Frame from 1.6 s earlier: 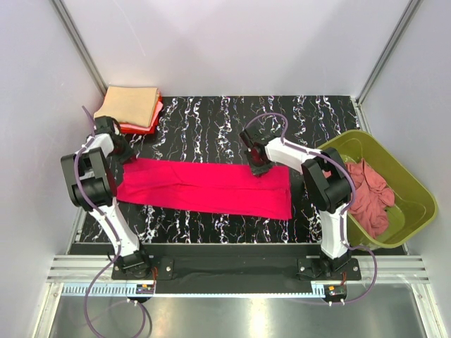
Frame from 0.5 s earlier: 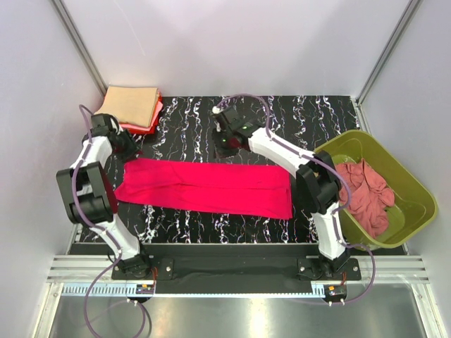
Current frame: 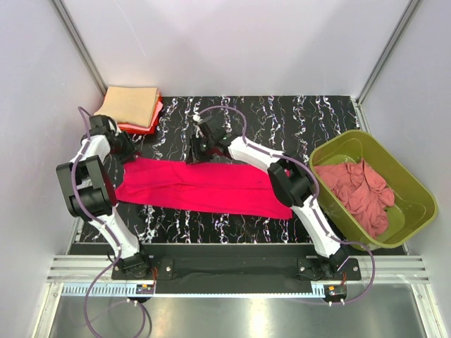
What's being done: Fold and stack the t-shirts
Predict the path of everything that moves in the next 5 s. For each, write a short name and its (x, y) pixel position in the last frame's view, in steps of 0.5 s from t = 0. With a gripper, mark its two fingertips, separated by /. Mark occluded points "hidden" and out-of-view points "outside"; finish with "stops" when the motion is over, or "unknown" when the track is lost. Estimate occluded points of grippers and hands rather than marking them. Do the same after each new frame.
bright pink-red t-shirt: (206, 187) (206, 187) (206, 187) (206, 187) (206, 187) (206, 187) (206, 187) (206, 187) (206, 187) (211, 191) (217, 191)
robot's left gripper: (136, 160)/(142, 155) (137, 163)/(143, 158) (137, 163)/(143, 158) (138, 164)/(144, 159) (137, 164)/(143, 160) (136, 166)/(142, 162) (134, 163)/(141, 159) (136, 152)/(144, 147) (156, 177)/(164, 173) (162, 178)/(170, 174) (173, 168)/(181, 165)
robot's right gripper: (187, 164)/(191, 163) (172, 167)/(177, 166) (170, 173)/(174, 172) (172, 174)/(177, 173) (176, 175)/(176, 175) (178, 176)/(178, 176) (178, 176)/(179, 176) (196, 177)/(200, 177) (247, 184)/(250, 184) (266, 191)/(269, 191) (270, 181)/(274, 182)

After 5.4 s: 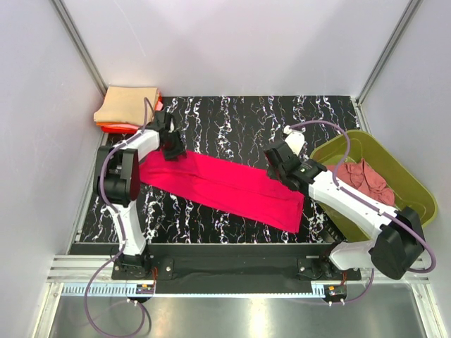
bright pink-red t-shirt: (220, 188) (234, 181) (249, 175) (248, 173) (248, 171) (245, 167) (241, 163) (241, 163) (241, 163) (236, 167) (226, 172)
robot's left gripper: (179, 159)/(187, 156) (207, 137)/(214, 133) (222, 121)/(229, 116) (208, 131)/(215, 128) (190, 143)/(197, 139) (191, 142)/(192, 141) (194, 127)/(197, 125) (191, 146)/(198, 143) (248, 190)/(253, 190) (237, 206)/(242, 206) (200, 216)/(209, 216)
robot's right gripper: (271, 169)/(276, 170) (269, 161)/(274, 162) (261, 153)/(266, 154) (264, 158)/(269, 158) (262, 161)/(267, 162) (260, 158)/(265, 159) (258, 154)/(263, 154) (260, 152)/(265, 153) (265, 158)/(269, 158) (265, 161)/(269, 162) (259, 188)/(261, 188)

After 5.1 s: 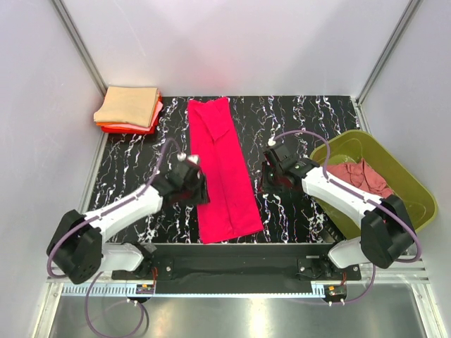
robot's left gripper: (198, 201)/(208, 200) (205, 124)/(213, 122) (220, 127)/(226, 125) (236, 127)/(243, 125) (209, 119)/(218, 117) (214, 216)/(217, 217) (224, 226)/(225, 226) (219, 226)/(222, 226) (200, 228)/(203, 228) (199, 233)/(203, 232) (194, 232)/(202, 232)
robot's right gripper: (259, 191)/(261, 191) (254, 182)/(257, 182) (248, 175)/(250, 175) (246, 171)/(249, 171) (254, 209)/(254, 209) (255, 227)/(255, 227) (255, 230)/(255, 230) (247, 221)/(247, 221) (230, 221)/(230, 221) (231, 226)/(231, 226) (247, 228)/(252, 229)

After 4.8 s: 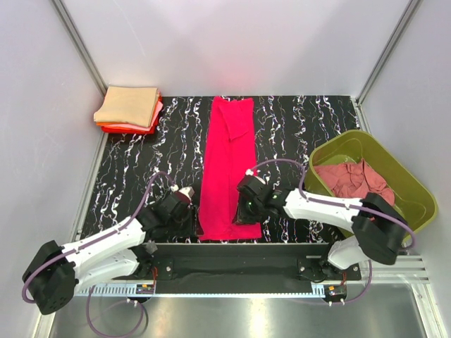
bright pink-red t-shirt: (230, 171) (230, 171) (230, 171) (230, 171) (231, 173) (233, 172) (232, 162) (231, 151) (231, 145) stops
robot's left gripper: (196, 233)/(203, 232) (193, 233)/(202, 232) (198, 232)/(203, 232) (200, 234)/(200, 234) (203, 236)/(203, 236) (211, 230)/(211, 230) (215, 199)/(215, 199) (215, 162)/(215, 162) (208, 144)/(208, 144) (207, 141)/(210, 140) (196, 139)/(202, 136)
robot's right gripper: (234, 223)/(238, 223) (262, 231)/(269, 233) (261, 231)/(269, 232) (258, 233)/(265, 235) (262, 233)/(262, 233) (266, 229)/(266, 229) (253, 198)/(253, 198) (249, 165)/(249, 165) (251, 142)/(251, 142) (255, 141)/(255, 141) (254, 142)/(259, 142)

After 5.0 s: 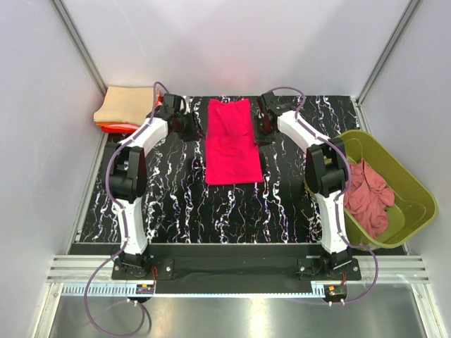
bright pink-red t-shirt: (232, 143) (232, 143) (231, 143) (231, 143) (231, 144) (227, 149) (225, 153) (225, 153) (228, 152) stops
robot's left gripper: (200, 139)/(205, 137) (209, 143)/(214, 141) (200, 127)/(207, 125) (202, 175)/(210, 174) (201, 181)/(208, 180) (201, 188)/(201, 188) (190, 198)/(199, 196) (211, 132)/(215, 130) (208, 137)/(212, 135) (207, 135)/(211, 133) (194, 149)/(201, 146)
robot's right gripper: (255, 145)/(259, 145) (255, 150)/(258, 150) (257, 153)/(261, 153) (258, 170)/(264, 171) (259, 178)/(266, 178) (264, 189)/(264, 189) (257, 193)/(263, 193) (242, 154)/(245, 154) (247, 153)/(249, 153) (251, 151)/(254, 152) (256, 165)/(265, 167)

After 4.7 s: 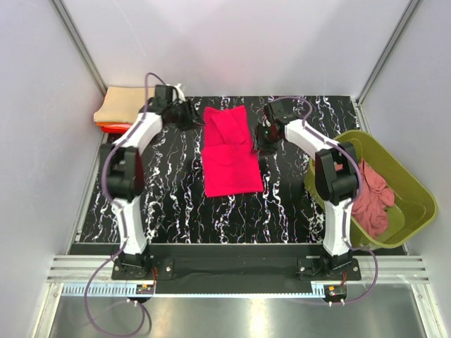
bright pink-red t-shirt: (230, 152) (230, 152) (230, 152) (230, 152) (230, 153) (231, 158) (233, 174) (232, 167) (228, 154) (227, 140) (227, 134)
robot's left gripper: (198, 127)/(204, 124) (200, 194)/(209, 192) (201, 202)/(209, 199) (203, 200)/(210, 198) (209, 197)/(209, 197) (203, 194)/(203, 194) (202, 205)/(202, 205) (203, 167)/(203, 167) (208, 124)/(208, 124) (207, 115)/(207, 115) (198, 109)/(201, 106)
robot's right gripper: (252, 153)/(260, 155) (256, 183)/(267, 185) (256, 188)/(267, 191) (257, 188)/(265, 191) (261, 191)/(261, 191) (262, 197)/(262, 197) (268, 206)/(268, 206) (264, 173)/(264, 173) (258, 137)/(258, 137) (253, 123)/(253, 123) (249, 113)/(258, 113)

